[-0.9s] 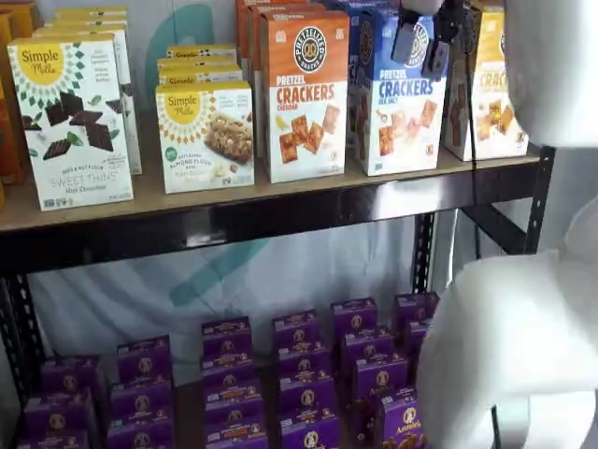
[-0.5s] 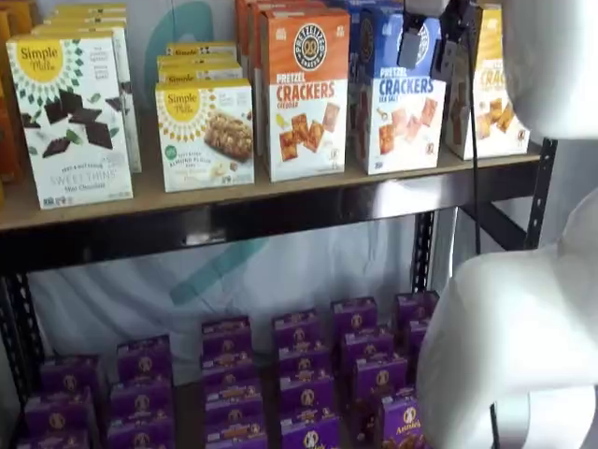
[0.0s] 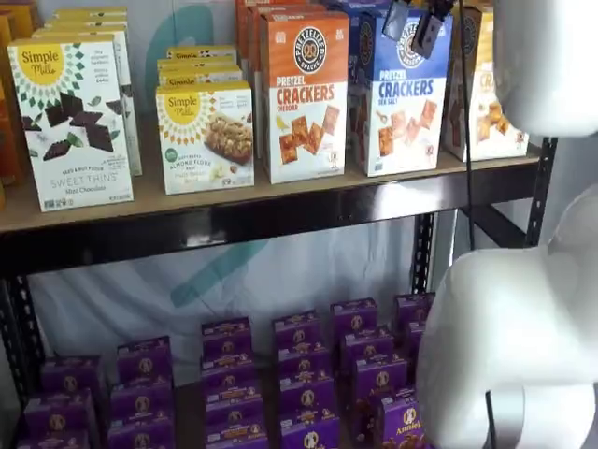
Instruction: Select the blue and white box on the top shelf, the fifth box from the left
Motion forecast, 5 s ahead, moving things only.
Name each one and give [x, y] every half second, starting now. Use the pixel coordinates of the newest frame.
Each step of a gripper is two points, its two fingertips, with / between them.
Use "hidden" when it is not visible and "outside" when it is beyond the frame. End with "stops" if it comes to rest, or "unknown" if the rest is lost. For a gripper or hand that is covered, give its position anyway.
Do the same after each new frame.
blue and white pretzel crackers box: [403, 92] [403, 92] [403, 92] [403, 92] [403, 92] [403, 92] [405, 93] [406, 93] [406, 93] [412, 95] [421, 96]
black two-finger gripper: [390, 37]/[420, 55] [376, 9]/[401, 32] [373, 8]/[391, 27] [381, 22]/[398, 36] [389, 33]/[406, 45] [394, 42]/[411, 54] [394, 48]/[412, 60] [394, 53]/[410, 65] [395, 54]/[409, 66] [401, 54]/[416, 65] [410, 53]/[425, 65]

